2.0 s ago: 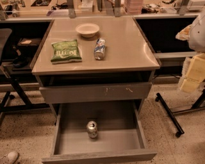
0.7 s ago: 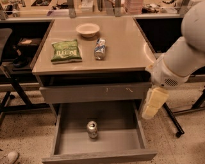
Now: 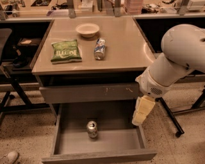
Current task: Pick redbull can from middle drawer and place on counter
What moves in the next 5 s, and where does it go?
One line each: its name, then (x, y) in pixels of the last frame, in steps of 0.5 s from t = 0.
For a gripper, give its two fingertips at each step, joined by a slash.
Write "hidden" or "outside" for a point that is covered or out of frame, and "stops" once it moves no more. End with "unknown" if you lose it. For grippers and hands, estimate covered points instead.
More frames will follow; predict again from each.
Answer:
robot gripper: (135, 125)/(133, 115) (126, 130)/(125, 121) (109, 138)/(109, 127) (107, 139)/(108, 128) (100, 140)/(102, 128) (94, 139)/(96, 128) (92, 140)/(94, 128) (91, 141)/(92, 129) (90, 142)/(91, 129) (88, 142)/(90, 129) (87, 141)/(88, 128)

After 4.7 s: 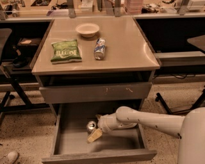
silver soda can: (92, 129) (92, 129) (92, 130) (93, 130) (98, 127) (106, 120) (109, 115) (109, 113) (110, 109) (112, 101) (116, 88)
robot gripper: (87, 142)/(89, 129) (86, 140)/(88, 128) (86, 134)/(87, 127) (86, 133)/(88, 126) (91, 128)/(93, 123) (99, 120)/(101, 114) (101, 115)/(103, 109) (101, 114)/(103, 107) (101, 110)/(104, 102) (102, 104)/(105, 95) (105, 90)/(109, 81)

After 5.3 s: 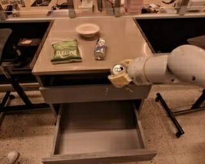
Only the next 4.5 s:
silver soda can: (119, 75) (124, 59) (131, 45) (131, 43) (130, 45) (130, 46) stops
robot gripper: (108, 78)/(111, 69) (114, 62)/(117, 53) (121, 47)/(123, 39) (122, 43)/(124, 36) (123, 44)/(125, 37) (123, 45)/(125, 38) (123, 45)/(125, 38) (122, 46)/(125, 36) (123, 43)/(124, 33) (123, 39)/(124, 29)

